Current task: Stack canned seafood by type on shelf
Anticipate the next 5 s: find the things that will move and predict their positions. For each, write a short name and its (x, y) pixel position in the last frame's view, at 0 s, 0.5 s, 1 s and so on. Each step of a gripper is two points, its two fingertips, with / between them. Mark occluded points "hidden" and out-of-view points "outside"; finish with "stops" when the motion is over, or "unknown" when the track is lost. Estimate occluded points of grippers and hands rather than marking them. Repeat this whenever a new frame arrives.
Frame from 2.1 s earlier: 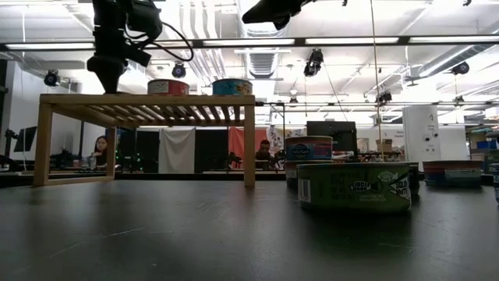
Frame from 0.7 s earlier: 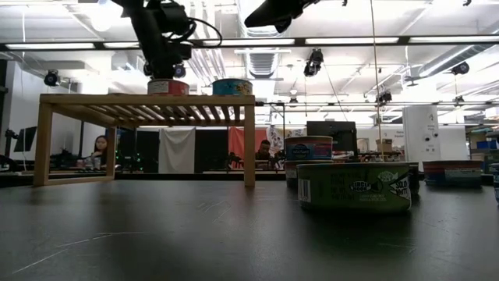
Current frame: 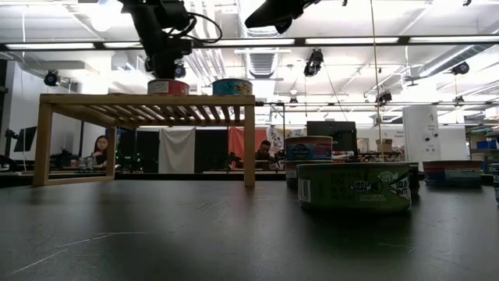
left gripper: (165, 89)/(168, 89) (168, 94)/(172, 94) (158, 95)/(161, 95) (151, 92)/(154, 92) (153, 78)/(155, 78) (160, 51)/(160, 50) (167, 24)/(166, 23) (177, 14)/(174, 12) (179, 40)/(178, 37) (181, 42)/(179, 39) (199, 46)/(198, 43)
right gripper: (245, 23)/(247, 26) (245, 23)/(247, 26) (245, 23)/(247, 26) (245, 24)/(247, 26) (255, 36)/(257, 38) (277, 65)/(280, 67) (299, 93)/(302, 95) (314, 116)/(317, 118) (305, 126)/(308, 128) (303, 130)/(307, 133) (310, 120)/(314, 122)

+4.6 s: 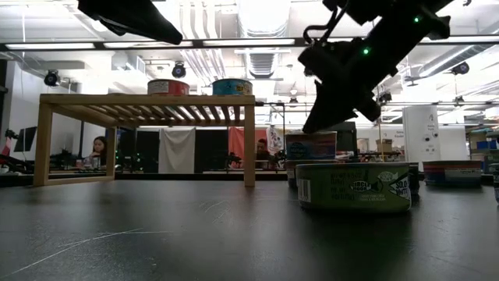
left gripper: (181, 42)/(179, 40) (204, 47)/(202, 44) (227, 51)/(225, 48) (228, 56)/(227, 53) (225, 59)/(224, 56) outside outside outside outside (283, 82)/(281, 79) (298, 97)/(296, 94)
right gripper: (302, 131)/(306, 133) (312, 117)/(316, 120) (321, 103)/(325, 106) (325, 114)/(329, 117) (327, 121)/(331, 124) (331, 88)/(335, 91) (335, 55)/(338, 58) (337, 41)/(340, 43) (335, 99)/(339, 100) (333, 138)/(338, 139) (334, 134)/(338, 135)

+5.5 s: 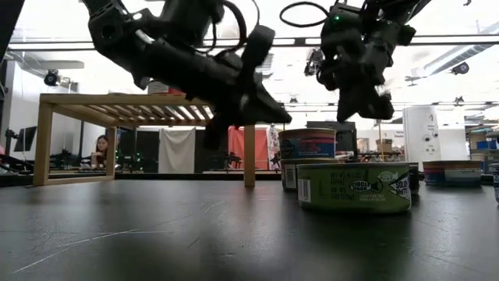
left gripper: (291, 121)/(289, 119) (298, 105)/(296, 103) (297, 115)/(296, 113) (296, 120)/(295, 118) (296, 121)/(294, 119) (296, 123)/(294, 120) (294, 126)/(293, 124) stops
right gripper: (337, 120)/(341, 122) (330, 114)/(334, 116) (329, 125)/(333, 129) (326, 131)/(334, 142) (321, 125)/(333, 144) (316, 119)/(333, 145) (317, 118)/(334, 146) (316, 116)/(333, 148) (314, 115)/(331, 148) stops

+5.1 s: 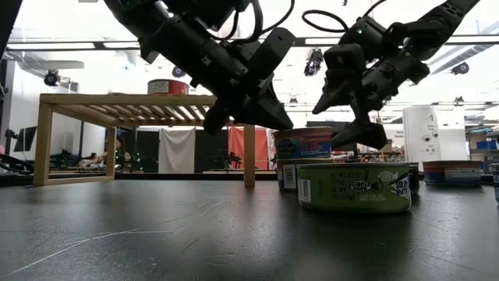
pink and blue salmon can: (302, 144) (302, 143) (301, 140) (300, 134) (299, 135) (303, 129) (306, 124) (311, 108) (310, 81) (287, 58) (248, 45)
left gripper: (292, 128)/(291, 126) (292, 128)/(291, 126) (291, 131)/(289, 129) (289, 137)/(288, 135) (292, 134)/(291, 132) (294, 130)/(293, 127) (297, 125)/(295, 122) (297, 102)/(296, 99) (289, 51)/(288, 48) (278, 22)/(277, 19) outside
right gripper: (313, 113)/(329, 147) (308, 107)/(326, 141) (308, 107)/(326, 141) (308, 107)/(325, 141) (308, 106)/(322, 139) (310, 107)/(324, 138) (312, 109)/(325, 136) (317, 96)/(328, 120) (316, 67)/(325, 91) (294, 44)/(298, 72) (259, 33)/(256, 59)

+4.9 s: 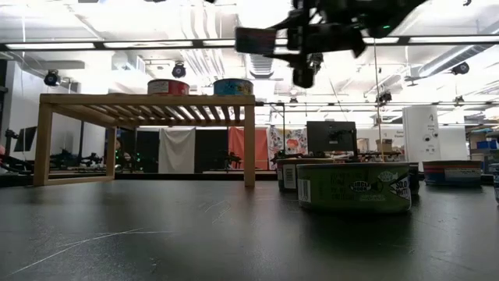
pink and blue salmon can: (256, 41) (219, 62) (225, 87) (228, 89) (228, 89) (228, 89) (228, 89) hidden hidden hidden hidden
left gripper: outside outside outside outside outside outside (219, 11)/(218, 9) (220, 37)/(220, 35) (222, 63)/(223, 61) (223, 89)/(225, 87) (223, 86)/(225, 85)
right gripper: (266, 29)/(264, 55) (232, 52)/(228, 74) (232, 75)/(238, 94) (236, 78)/(242, 98) (239, 76)/(247, 96) (242, 74)/(251, 94) (246, 73)/(255, 92) (257, 73)/(264, 87) (267, 74)/(273, 82) (278, 74)/(281, 77) (278, 74)/(281, 77)

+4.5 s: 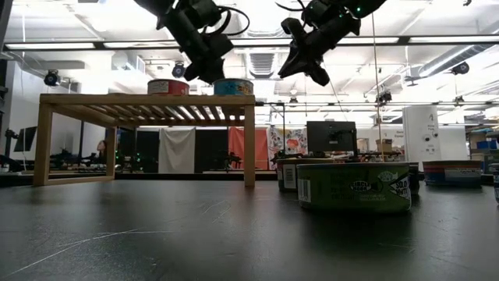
left gripper: (223, 89)/(225, 87) (223, 86)/(225, 85) (222, 85)/(225, 83) (218, 89)/(220, 87) (214, 92)/(216, 91) (203, 92)/(205, 91) (214, 84)/(217, 82) (210, 94)/(212, 92) (199, 94)/(201, 93) (196, 93)/(199, 92) (213, 86)/(215, 85)

